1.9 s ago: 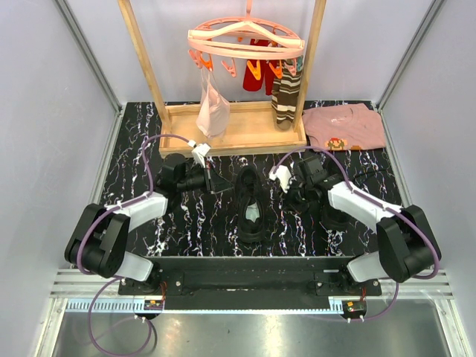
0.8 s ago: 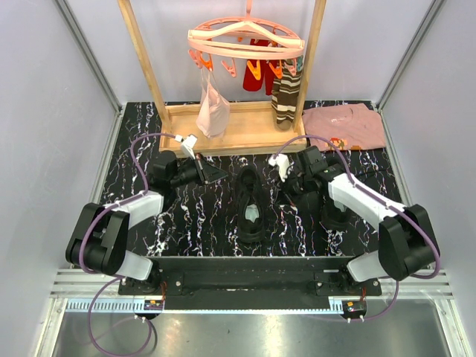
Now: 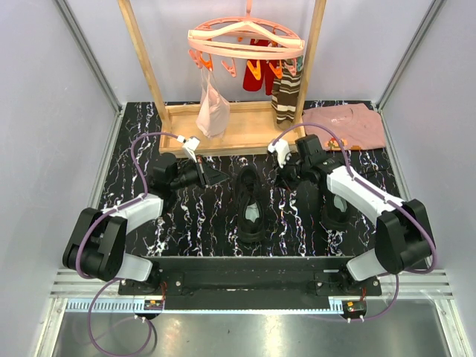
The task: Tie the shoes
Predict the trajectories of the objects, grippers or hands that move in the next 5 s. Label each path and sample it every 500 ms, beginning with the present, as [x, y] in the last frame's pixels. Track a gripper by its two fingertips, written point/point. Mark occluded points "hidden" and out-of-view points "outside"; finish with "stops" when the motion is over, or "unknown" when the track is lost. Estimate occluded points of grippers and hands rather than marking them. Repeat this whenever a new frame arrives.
black shoelace: [251, 190] [254, 194] [255, 195] [256, 196] [253, 188] [244, 182] [241, 184] [244, 187] [245, 190] stops
robot's left gripper: [228, 175]/[228, 175] [229, 177]/[229, 177] [230, 177]/[230, 177] [230, 181]/[230, 181] [232, 183]/[232, 183] [234, 188]/[234, 188] [233, 190]/[233, 190] [234, 190]/[234, 190] stops
robot's right gripper: [275, 185]/[275, 185] [284, 199]/[293, 192] [292, 197]/[302, 199] [291, 209]/[298, 212] [291, 188]/[291, 188] [239, 145]/[239, 145] [218, 170]/[225, 169] [243, 176]/[247, 173] [242, 186]/[245, 183] stops

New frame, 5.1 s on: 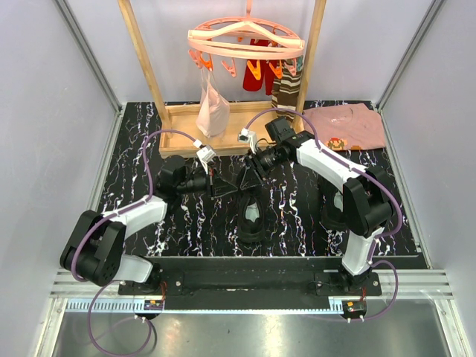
black shoelace: [245, 191] [245, 191] [245, 191] [245, 191] [243, 192] [243, 193] [242, 195] [242, 196] [241, 199] stops
robot's left gripper: [237, 187]/[237, 187] [238, 187]/[238, 187] [239, 187]/[239, 187] [239, 186]/[239, 186] [221, 176]/[230, 177] [221, 185]/[231, 181] [226, 184]/[233, 180] [225, 179]/[225, 179] [221, 180]/[221, 180] [213, 203]/[213, 203] [207, 210]/[207, 210]

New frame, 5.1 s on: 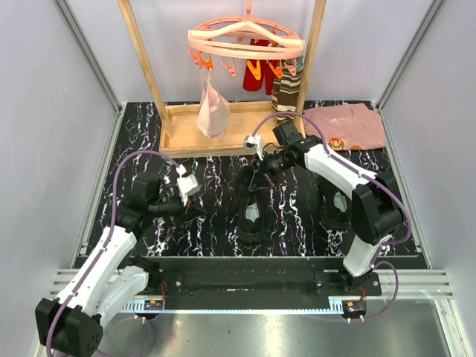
black shoelace: [240, 201] [241, 200] [242, 198] [244, 196] [243, 196] [244, 195] [246, 195] [248, 193] stops
robot's left gripper: [207, 212]/[207, 212] [227, 232]/[227, 232] [282, 218]/[282, 218] [282, 202]/[279, 214] [237, 177]/[240, 184] [241, 183]/[244, 189] [245, 184]/[247, 189] [248, 186]/[248, 187] [248, 184]/[248, 184] stops
robot's right gripper: [250, 189]/[250, 189] [250, 187]/[250, 187] [250, 187]/[250, 187] [251, 188]/[251, 188] [251, 188]/[251, 188] [250, 188]/[250, 188] [250, 188]/[250, 188] [250, 188]/[250, 188] [254, 196]/[255, 186] [249, 200]/[255, 182] [251, 193]/[254, 185]

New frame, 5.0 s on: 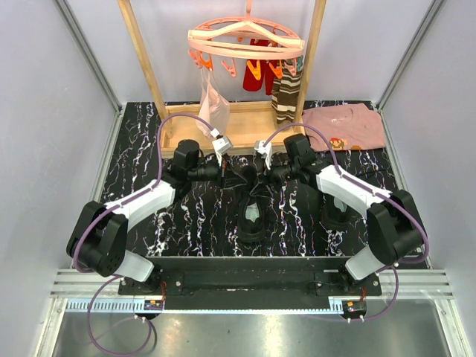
robot's left gripper: [247, 181]/[247, 181] [246, 181]/[246, 181] [246, 180]/[246, 180] [245, 183]/[245, 183] [245, 183]/[245, 183] [245, 183]/[245, 183] [243, 184]/[243, 184] [234, 194]/[236, 197] [230, 167]/[232, 169] [245, 186]/[246, 187] [248, 187]/[249, 188]

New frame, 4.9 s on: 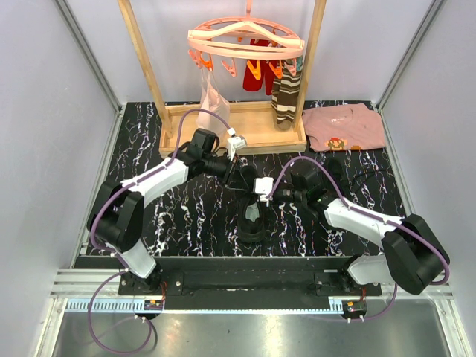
robot's left gripper: [248, 187]/[248, 188] [250, 189]/[250, 190] [250, 191]/[251, 192] [251, 191]/[252, 192] [252, 192]/[252, 192] [252, 190]/[252, 190] [251, 189]/[251, 189] [251, 189]/[251, 189] [251, 189]/[251, 189] [247, 185]/[247, 185] [236, 185]/[236, 185]
robot's right gripper: [253, 190]/[253, 190] [253, 191]/[253, 191] [252, 192]/[252, 192] [252, 192]/[252, 192] [253, 191]/[253, 190] [258, 198]/[260, 183] [256, 197]/[260, 185] [253, 202]/[255, 189] [251, 196]/[251, 193] [258, 198]/[258, 198] [263, 204]/[263, 204]

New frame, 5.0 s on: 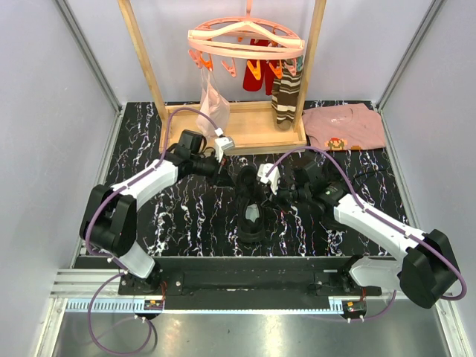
robot's left gripper: [235, 185]/[235, 185] [239, 182]/[243, 187] [252, 188]/[258, 195] [256, 196]/[256, 196] [242, 183]/[242, 183] [234, 183]/[234, 183] [230, 183]/[230, 183] [231, 183]/[231, 183] [235, 185]/[235, 185] stops
robot's right gripper: [263, 204]/[263, 204] [264, 207]/[264, 207] [264, 207]/[264, 207] [264, 207]/[264, 207] [265, 205]/[265, 205] [270, 200]/[270, 200] [276, 201]/[276, 201] [273, 202]/[273, 202] [266, 194]/[270, 186] [260, 204]/[262, 196] [260, 200]/[261, 196]

